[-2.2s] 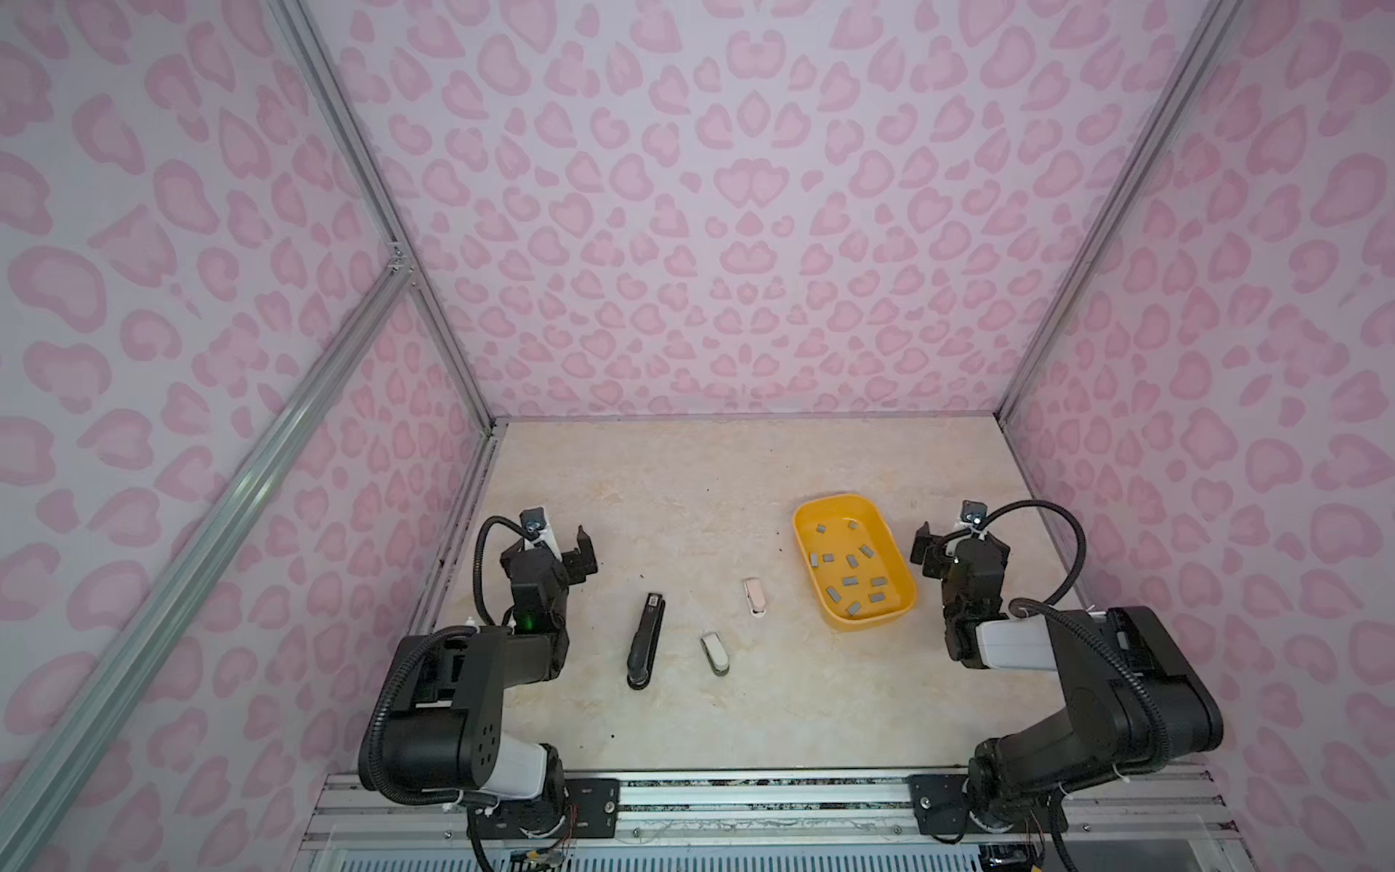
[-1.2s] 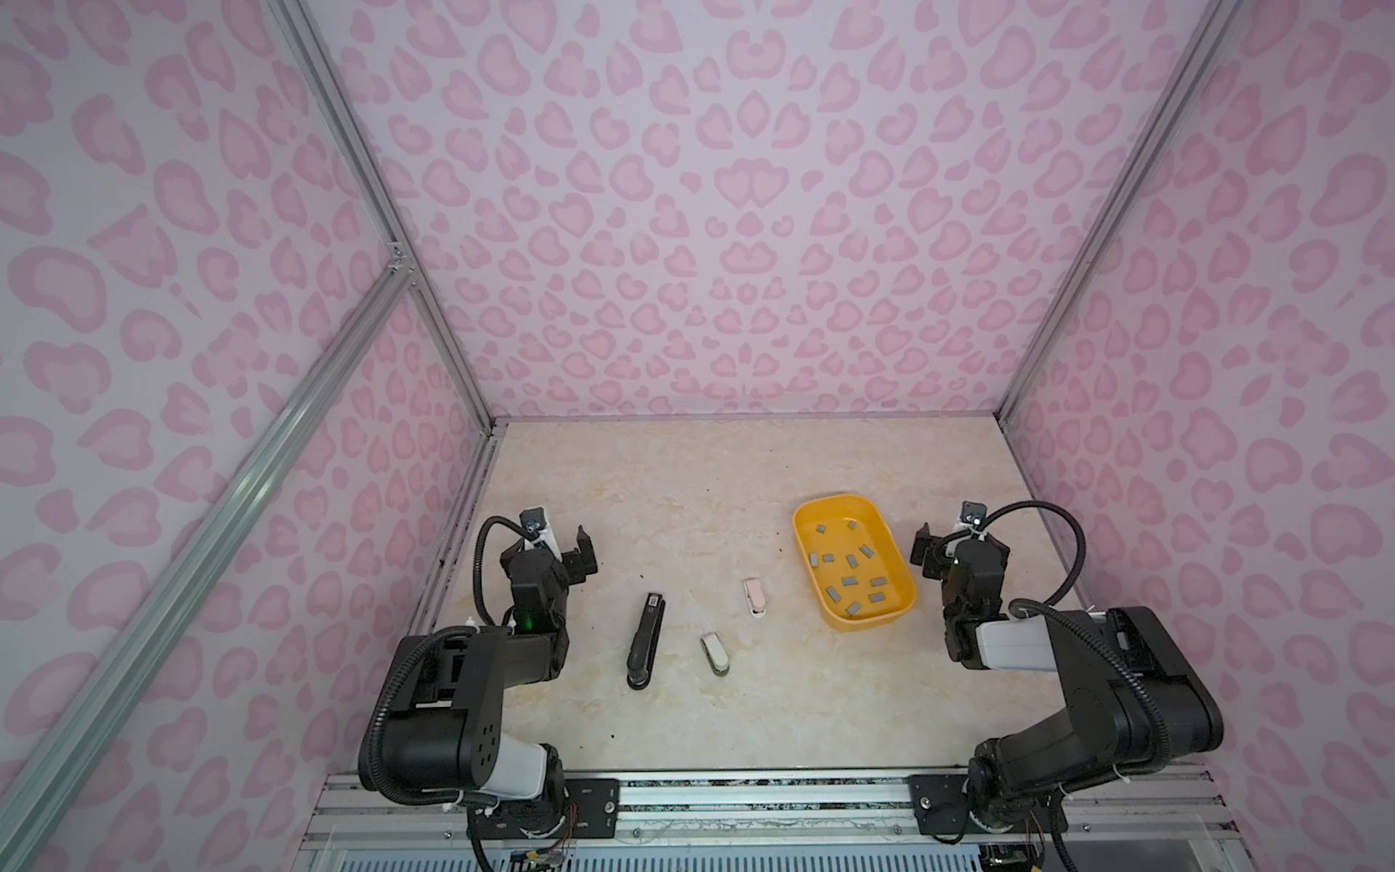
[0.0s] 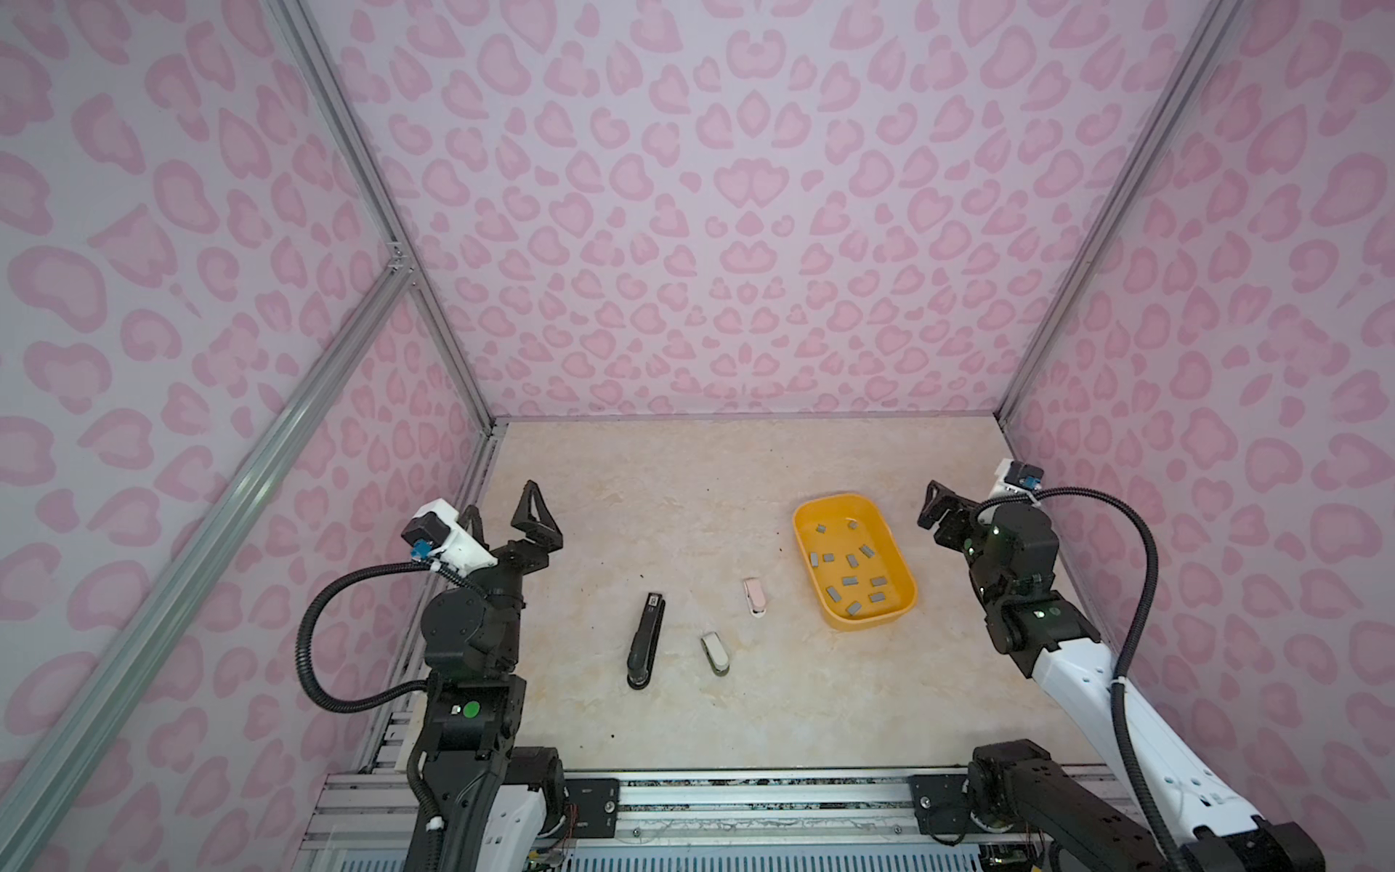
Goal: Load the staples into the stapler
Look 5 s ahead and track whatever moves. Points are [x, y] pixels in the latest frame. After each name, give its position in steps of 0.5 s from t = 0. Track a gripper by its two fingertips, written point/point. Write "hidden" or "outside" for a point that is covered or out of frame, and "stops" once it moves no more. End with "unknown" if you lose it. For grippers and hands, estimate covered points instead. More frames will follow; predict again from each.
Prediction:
robot's left gripper: [475, 507]/[533, 484] [528, 451]/[577, 439] [704, 520]/[715, 564] [750, 591]/[733, 628] [767, 595]/[747, 621] [769, 594]/[752, 614] [763, 596]/[753, 607] [764, 575]/[757, 585] [738, 531]/[741, 545] [753, 521]/[757, 536] [770, 539]/[773, 554]
robot's right gripper: [932, 486]/[987, 505] [806, 516]/[846, 507] [846, 506]/[890, 505] [866, 502]/[911, 507] [866, 505]/[910, 511] [865, 506]/[909, 512] [869, 504]/[912, 511] [869, 504]/[913, 512] [833, 515]/[863, 515] [789, 530]/[806, 522] [778, 537]/[794, 526]

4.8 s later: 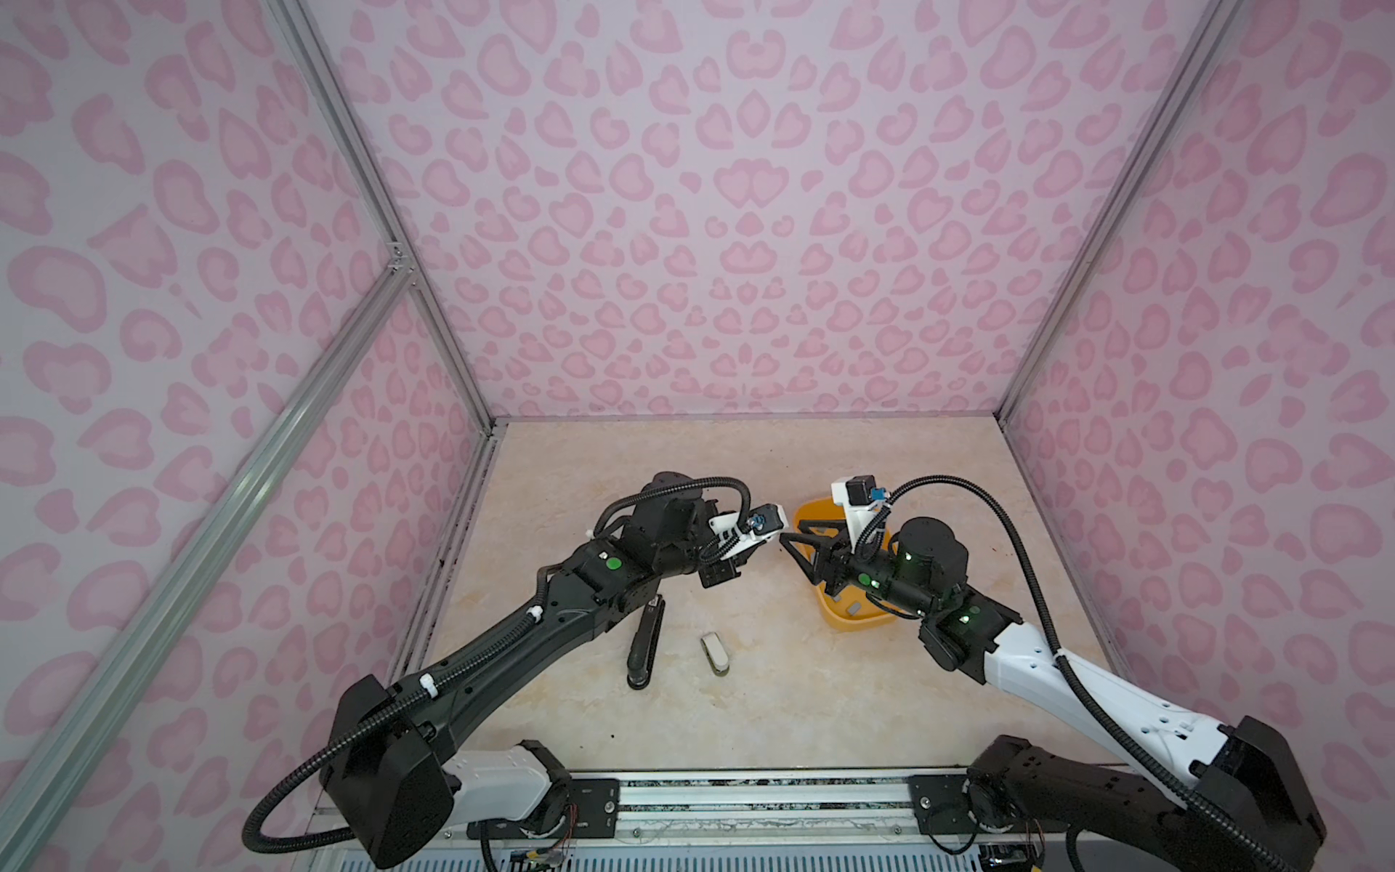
small pink stapler: hidden hidden [752, 547] [758, 555] [767, 582] [752, 591] [759, 602] [763, 607] [766, 611] [766, 611] hidden
robot's left gripper: [759, 527]/[764, 541] [764, 538]/[767, 554] [759, 531]/[763, 547] [760, 544]/[762, 561] [772, 582]/[770, 599] [767, 586]/[765, 604] [770, 596]/[766, 614] [773, 600]/[769, 618] [778, 606]/[774, 624] [779, 609]/[774, 627] [753, 588]/[750, 606]
robot's right gripper: [780, 537]/[797, 526] [773, 535]/[788, 525] [773, 537]/[788, 528] [803, 567]/[824, 543] [774, 587]/[788, 559] [748, 602]/[760, 574] [747, 623]/[760, 584] [747, 620]/[758, 588] [743, 617]/[751, 594] stops

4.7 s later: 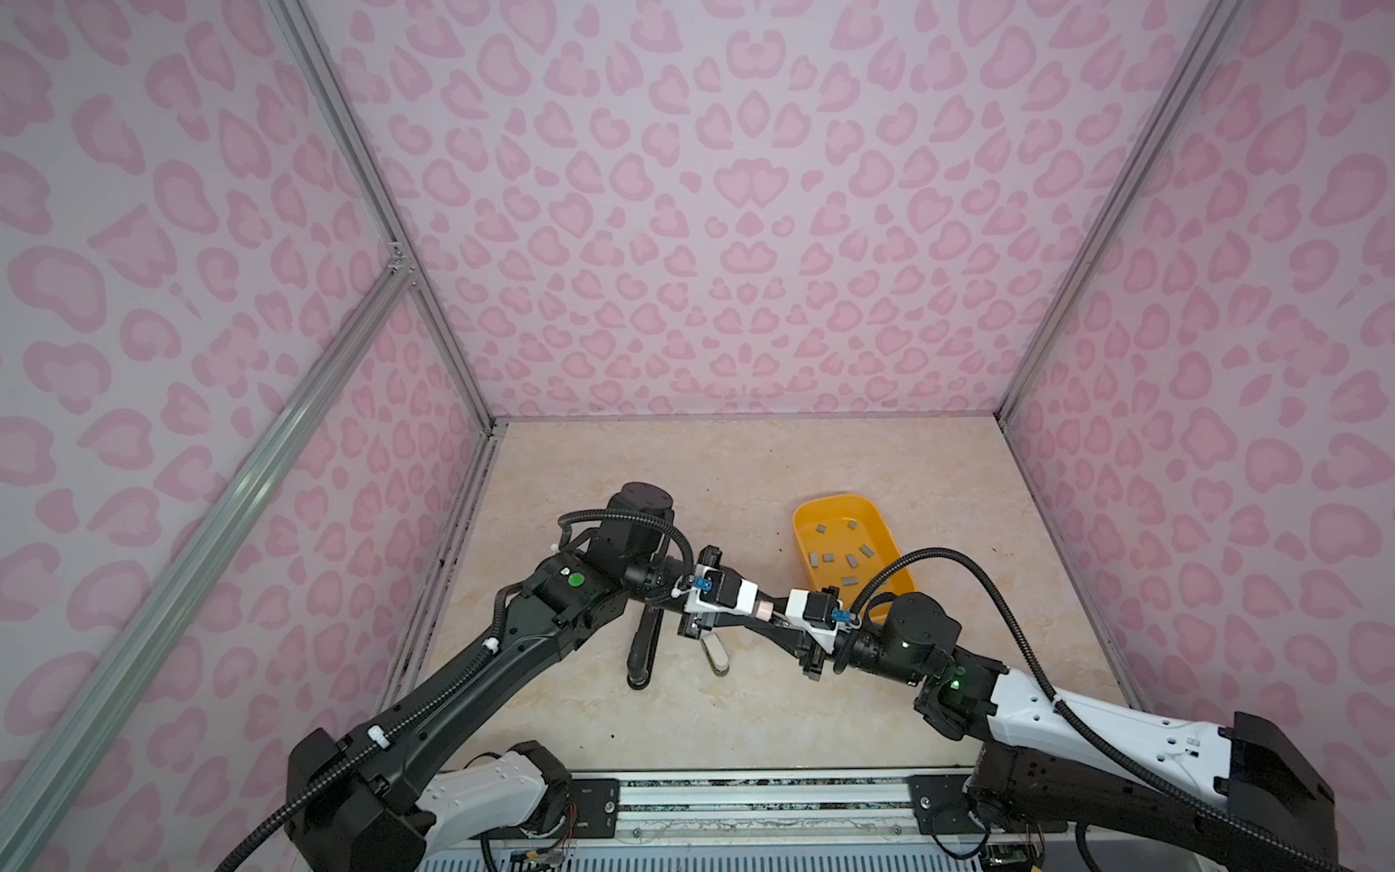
robot's left gripper: [775, 605]/[770, 624] [743, 568]/[740, 596] [707, 522]/[707, 560] [712, 599]/[700, 630] [726, 636]/[710, 662] [731, 650]/[713, 675] [736, 650]/[718, 674] [731, 651]/[712, 674] [730, 653]/[716, 669] [728, 655]/[718, 666] [736, 597]/[731, 610]
robot's right gripper: [747, 615]/[752, 602] [742, 598]/[748, 584] [736, 570]/[746, 562] [753, 573]/[763, 568] [752, 585]/[762, 579] [743, 585]/[763, 573] [757, 564]/[782, 551] [760, 565]/[794, 548] [768, 562]/[807, 545] [787, 551]/[825, 541] [782, 544]/[811, 537]

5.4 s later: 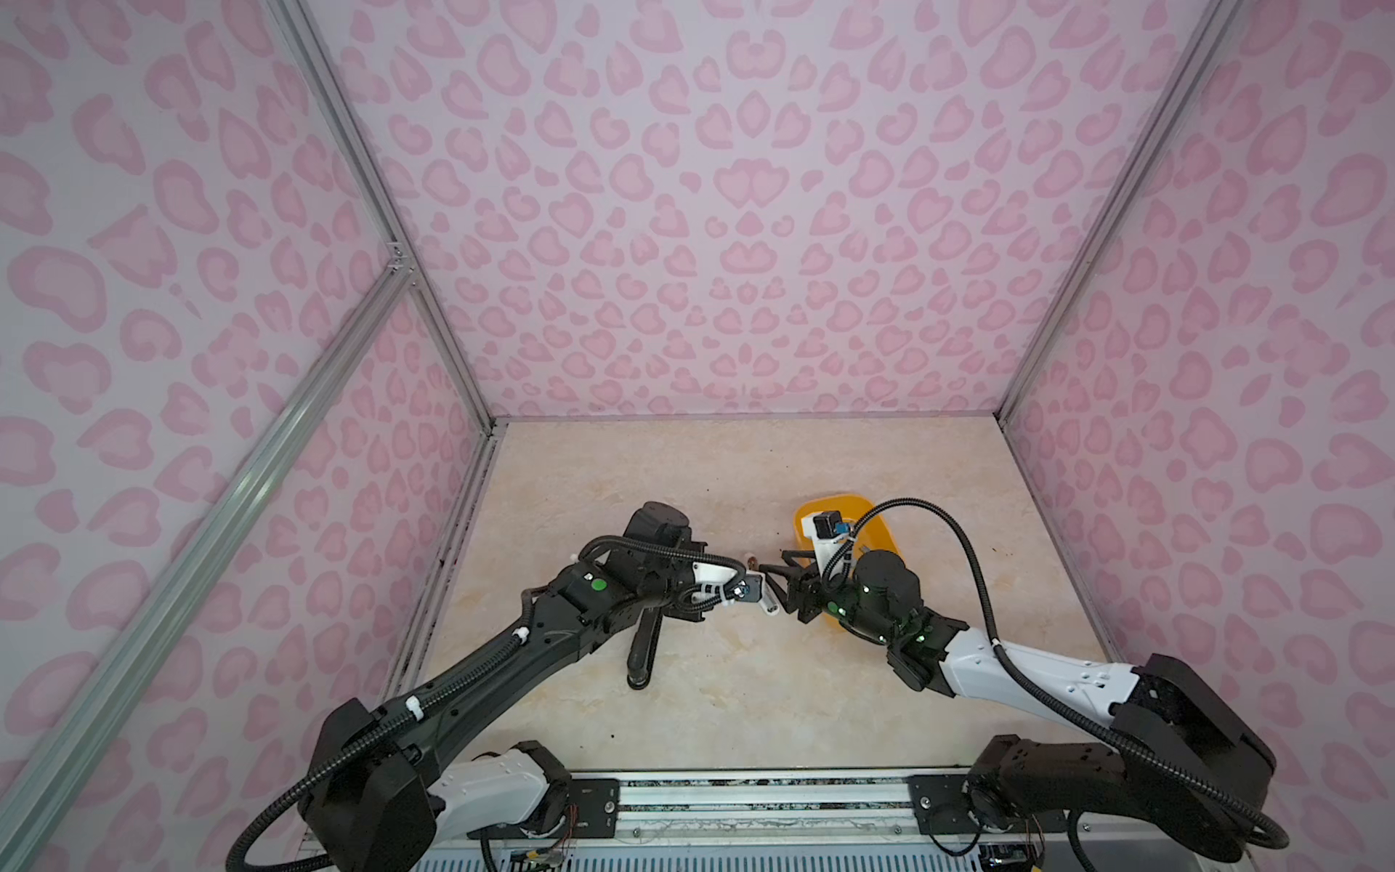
robot's left gripper: [728, 567]/[728, 581] [737, 564]/[736, 578] [740, 568]/[739, 584] [740, 571]/[740, 587] [743, 591]/[741, 607] [757, 618]/[753, 635] [759, 620]/[754, 637] [756, 607]/[751, 633] [685, 530]/[687, 569] [638, 561]/[623, 596] [639, 616]/[612, 641]
robot's right gripper: [761, 567]/[782, 555] [746, 571]/[761, 557] [742, 569]/[755, 559] [754, 569]/[772, 555] [745, 618]/[768, 577] [730, 631]/[749, 587] [726, 631]/[736, 603] [726, 627]/[730, 614] [715, 585]/[724, 576] [723, 600]/[732, 594] [720, 610]/[734, 599]

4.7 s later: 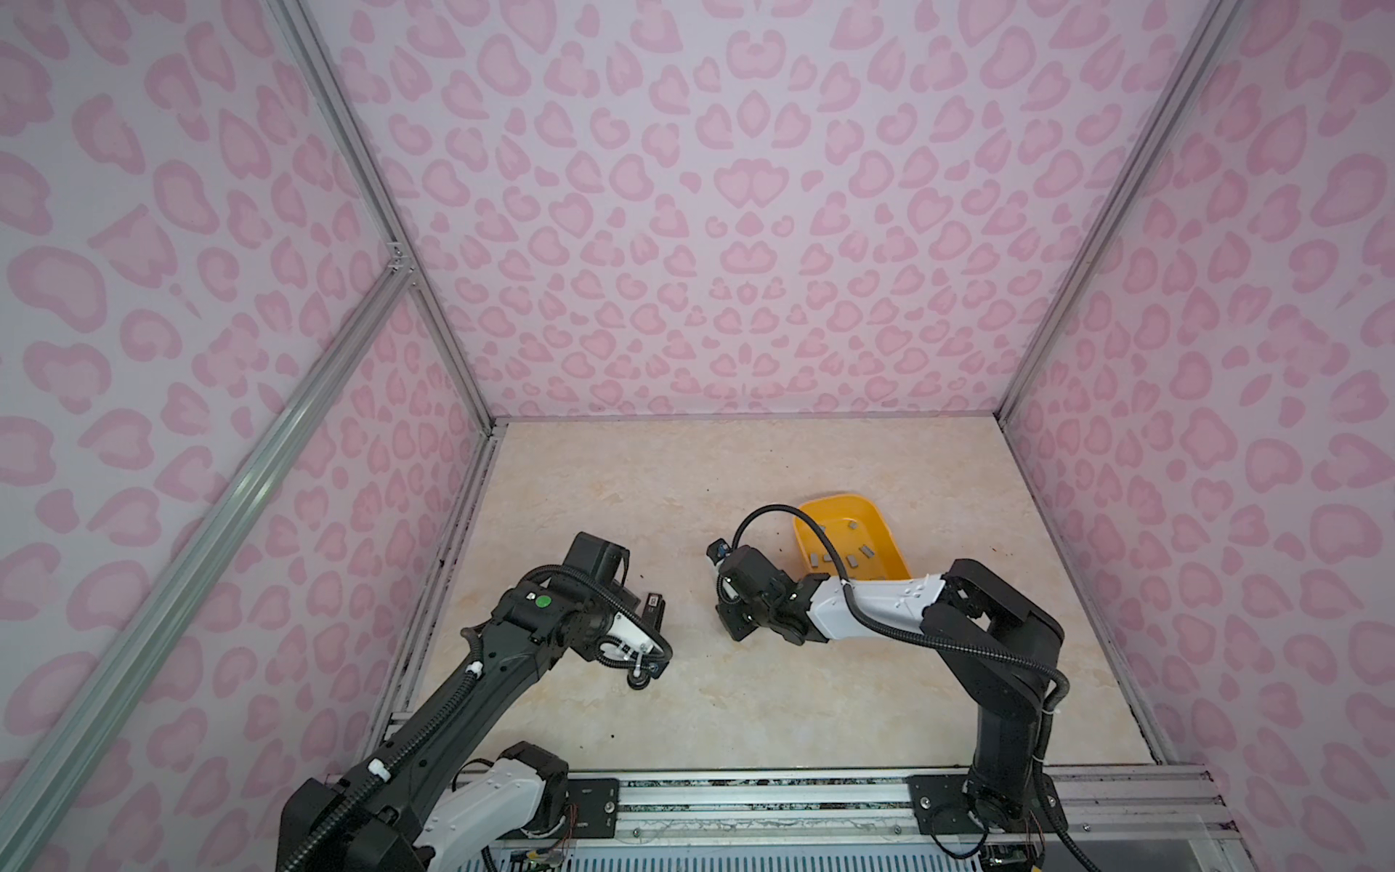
long black stapler: [645, 641] [645, 641] [645, 641] [645, 641] [645, 641] [645, 641] [650, 634] [676, 581] [695, 559] [701, 560] [719, 553]
robot's left gripper: [628, 600]/[606, 630] [646, 625]/[617, 647] [655, 643]/[625, 660] [659, 651]/[643, 659] [670, 647]/[645, 661] [668, 641]/[641, 656] [665, 646]/[651, 654] [699, 579]/[690, 595] [722, 551]/[724, 570] stops
robot's right gripper: [722, 606]/[731, 600] [718, 608]/[738, 594] [722, 602]/[742, 586] [728, 596]/[747, 583] [731, 594]/[749, 581] [734, 593]/[752, 580] [734, 591]/[753, 578] [791, 553]/[807, 547] [786, 548]/[805, 539] [760, 566]/[776, 551] [746, 561]/[754, 555]

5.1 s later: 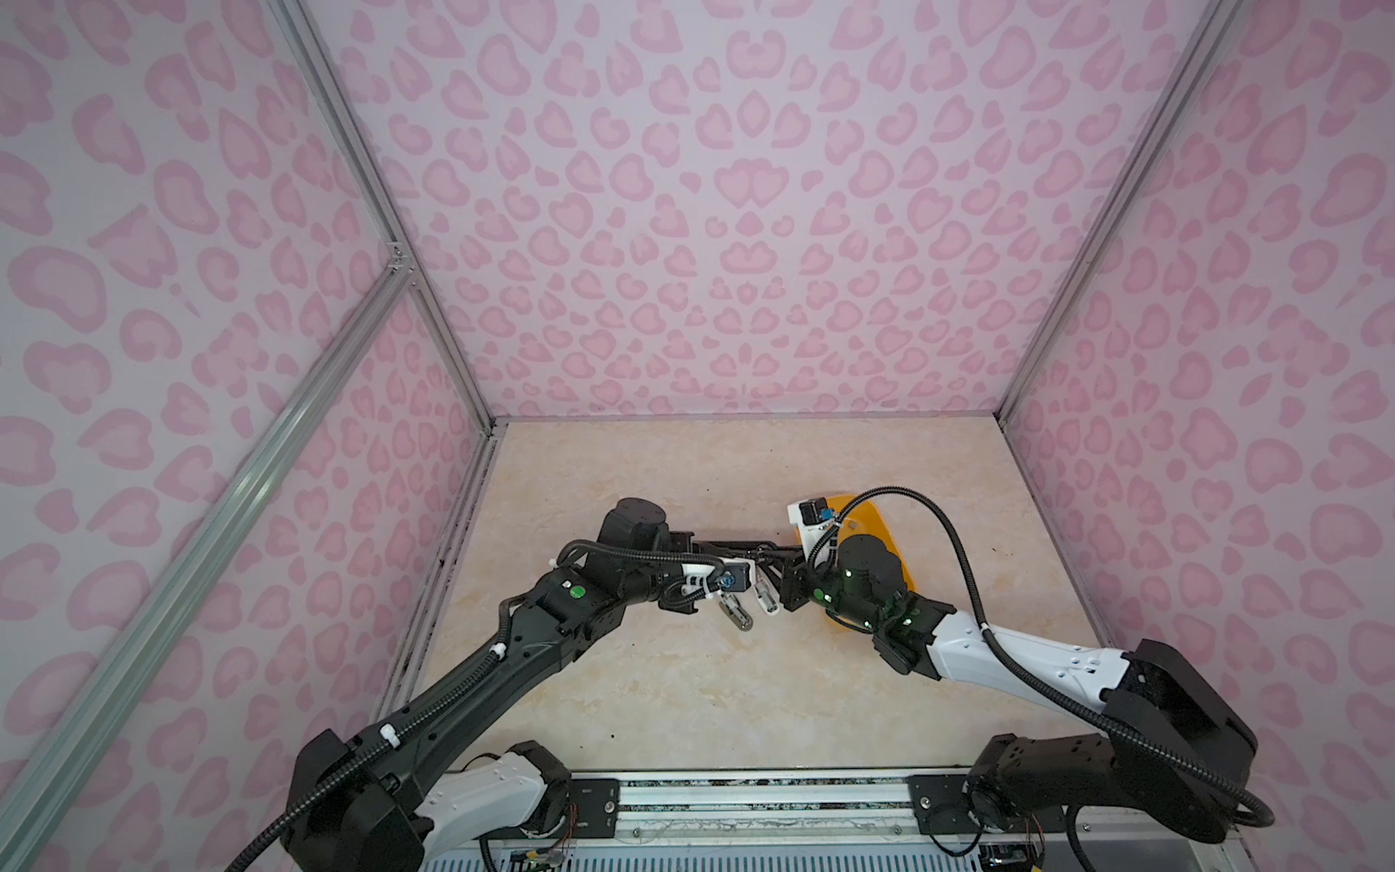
long black stapler: [724, 552] [717, 547] [722, 547] [730, 549] [656, 543] [689, 576] [703, 614] [710, 627] [718, 609] [735, 604] [695, 613]
robot's left gripper: [728, 553]/[729, 572] [710, 550]/[711, 569] [685, 544]/[687, 565] [675, 542]/[677, 563] [661, 530]/[664, 551] [681, 567]/[682, 591] [707, 606]/[703, 632] [714, 618]/[709, 643] [708, 576]/[708, 612] [641, 467]/[671, 506] [572, 509]/[624, 512]
robot's right gripper: [755, 555]/[761, 552] [756, 549]/[772, 543] [763, 542]/[777, 536] [787, 548]/[804, 540] [784, 544]/[803, 529] [741, 623]/[761, 578] [729, 637]/[746, 585] [725, 628]/[732, 603] [723, 624]/[729, 607] [734, 625]/[746, 614] [688, 623]/[701, 614]

